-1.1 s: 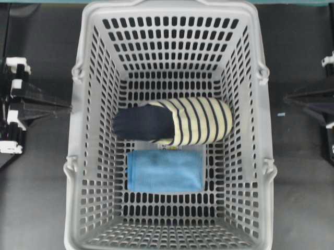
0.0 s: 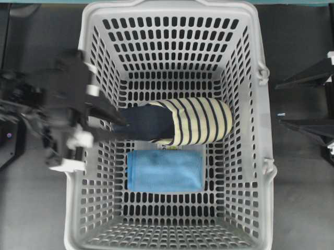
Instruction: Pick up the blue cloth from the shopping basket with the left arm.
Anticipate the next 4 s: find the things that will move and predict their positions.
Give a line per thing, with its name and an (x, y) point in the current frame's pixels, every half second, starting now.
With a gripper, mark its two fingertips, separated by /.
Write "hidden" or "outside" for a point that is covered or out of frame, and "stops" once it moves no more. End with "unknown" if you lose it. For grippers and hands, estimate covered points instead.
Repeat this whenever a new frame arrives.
blue cloth: (165, 171) (165, 171) (165, 171) (163, 171) (163, 171) (168, 169) (172, 163) (167, 164) (149, 164)
robot's left gripper: (144, 122)/(141, 142) (191, 141)/(190, 184) (188, 159)/(187, 199) (181, 159)/(180, 193) (178, 173)/(177, 178) (188, 166)/(188, 173) (193, 161)/(193, 169) (185, 163)/(185, 170) (168, 158)/(167, 166)
robot's right gripper: (294, 124)/(291, 78) (298, 123)/(294, 76) (299, 122)/(296, 75) (301, 121)/(297, 74) (302, 121)/(298, 73) (303, 119)/(300, 72) (309, 118)/(306, 69) (310, 118)/(306, 70) (309, 119)/(304, 72)

